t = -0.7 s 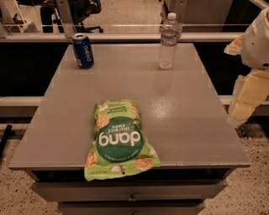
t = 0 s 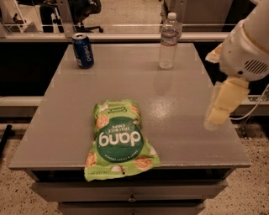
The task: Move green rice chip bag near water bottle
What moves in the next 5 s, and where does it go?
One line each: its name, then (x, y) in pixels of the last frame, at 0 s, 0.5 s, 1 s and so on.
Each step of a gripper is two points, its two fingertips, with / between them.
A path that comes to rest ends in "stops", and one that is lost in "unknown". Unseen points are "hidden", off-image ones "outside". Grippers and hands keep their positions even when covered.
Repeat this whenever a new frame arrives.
green rice chip bag: (120, 141) (120, 141) (120, 141) (120, 141) (119, 149) (119, 145) (137, 131) (160, 115) (179, 104) (193, 90) (194, 79)
robot gripper: (211, 127)/(207, 59) (174, 131)/(177, 70) (138, 135)/(147, 81) (112, 139)/(124, 92) (108, 139)/(117, 106) (112, 136)/(116, 117) (131, 122)/(133, 109) (154, 104)/(156, 93) (173, 92)/(176, 81) (189, 78)/(191, 68) (193, 67)/(195, 60)

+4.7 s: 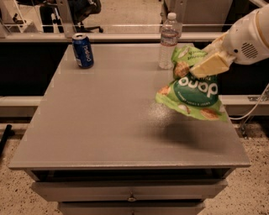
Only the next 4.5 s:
green rice chip bag: (194, 84) (195, 76) (196, 69) (195, 66) (191, 68) (188, 70) (186, 72) (185, 73) stops
robot gripper: (191, 72)/(193, 63) (194, 65)/(195, 58) (197, 59)/(198, 53) (198, 55)/(198, 50) (194, 58)/(195, 52) (192, 60)/(193, 55) (187, 64)/(192, 55) (181, 68)/(191, 55) (177, 70)/(190, 53) (186, 63)/(198, 50)

